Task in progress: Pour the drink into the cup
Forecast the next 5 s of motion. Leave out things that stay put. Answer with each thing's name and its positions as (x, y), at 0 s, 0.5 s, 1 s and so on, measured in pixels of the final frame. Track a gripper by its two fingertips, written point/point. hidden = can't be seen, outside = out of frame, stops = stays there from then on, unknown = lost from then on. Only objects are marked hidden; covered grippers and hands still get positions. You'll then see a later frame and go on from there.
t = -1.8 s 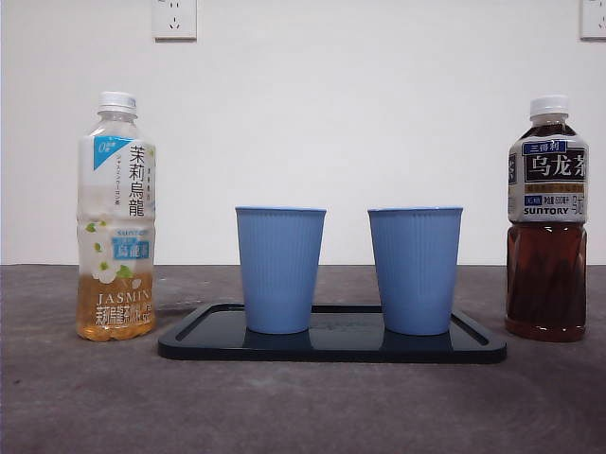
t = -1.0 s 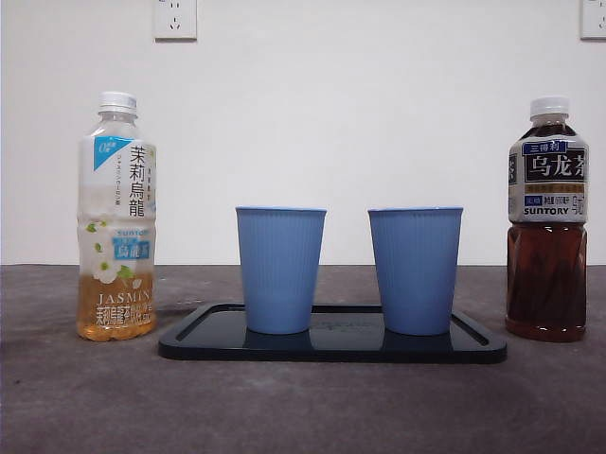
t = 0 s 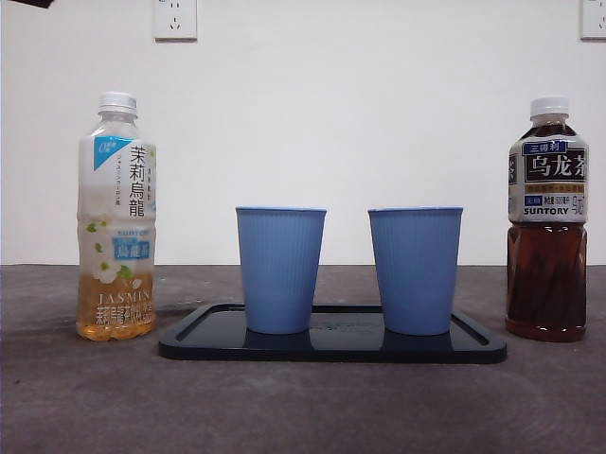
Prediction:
dark oolong tea bottle: (547, 219) (547, 219) (547, 219) (547, 219) (547, 219) (547, 219) (549, 219) (556, 220) (565, 211) (568, 183) (567, 160)
left gripper: (104, 0)/(50, 5) (95, 0)/(39, 40) (90, 0)/(33, 52) (90, 0)/(32, 62) (92, 0)/(35, 72) (93, 0)/(36, 72) (93, 0)/(36, 72) (93, 0)/(36, 72) (93, 0)/(36, 71) (93, 2)/(35, 73) (92, 5)/(32, 77)
right gripper: outside outside outside outside (540, 116)/(604, 148) (503, 168)/(586, 190) (502, 190)/(558, 203) (506, 203)/(545, 211) (513, 194)/(548, 202) (523, 187)/(553, 193) (545, 204)/(564, 201)

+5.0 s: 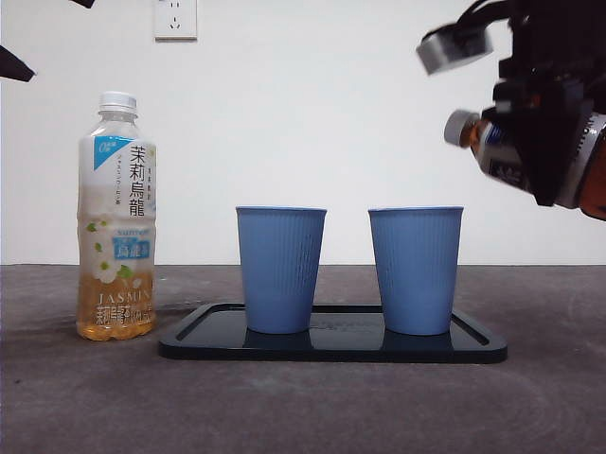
dark oolong tea bottle: (566, 161) (559, 165) (554, 164) (545, 172) (555, 94) (571, 165) (558, 196) (545, 211) (538, 219) stops
left gripper: (92, 5)/(32, 77) (95, 2)/(38, 76) (97, 0)/(41, 75) (97, 1)/(40, 76) (95, 6)/(36, 81) (94, 8)/(34, 84) (94, 8)/(34, 84) (94, 8)/(34, 84) (94, 8)/(34, 84) (95, 10)/(35, 86) (96, 29)/(36, 101)
right gripper: (545, 205)/(564, 202) (553, 213)/(563, 204) (556, 213)/(562, 202) (537, 221)/(548, 210) (517, 129)/(543, 133) (521, 162)/(556, 171) (508, 184)/(545, 192) (498, 197)/(535, 205) (487, 201)/(540, 208) (490, 178)/(567, 185) (514, 128)/(591, 145)

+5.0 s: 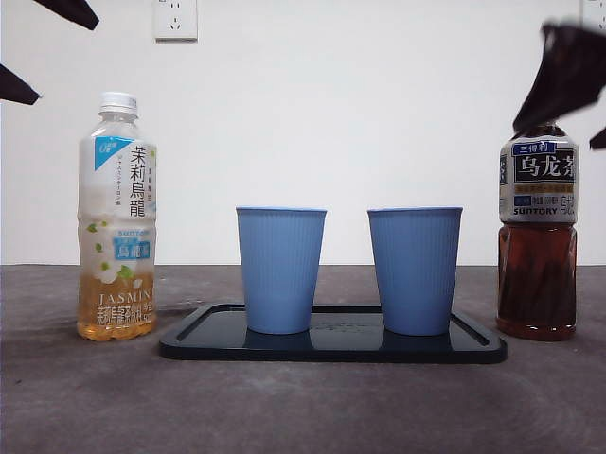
jasmine tea bottle with white label: (116, 219) (116, 219) (119, 219) (122, 219) (122, 219) (122, 219) (102, 213) (69, 179) (47, 152) (116, 127) (133, 139)
left gripper: (96, 26)/(37, 99) (99, 114)/(26, 153) (140, 170)/(69, 190) (167, 204)/(101, 213) (175, 203)/(116, 211) (170, 216)/(126, 221) (151, 215)/(108, 218) (120, 185)/(79, 191) (87, 183)/(56, 186) (140, 167)/(119, 165) (148, 182)/(139, 174)

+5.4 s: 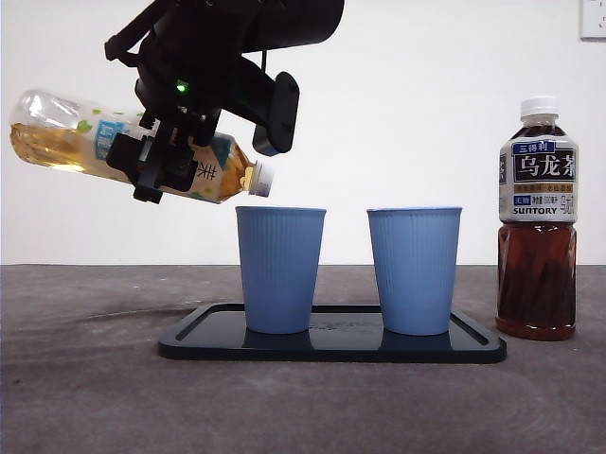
jasmine tea bottle with white label: (138, 153) (131, 134) (105, 66) (73, 49) (108, 160) (133, 204) (130, 213) (123, 218) stops
left gripper: (146, 199)/(147, 185) (144, 179)/(137, 169) (132, 101)/(106, 107) (120, 69)/(73, 80) (151, 170)/(99, 173) (172, 210)/(120, 212) (176, 198)/(111, 200) (179, 177)/(95, 179) outside outside outside

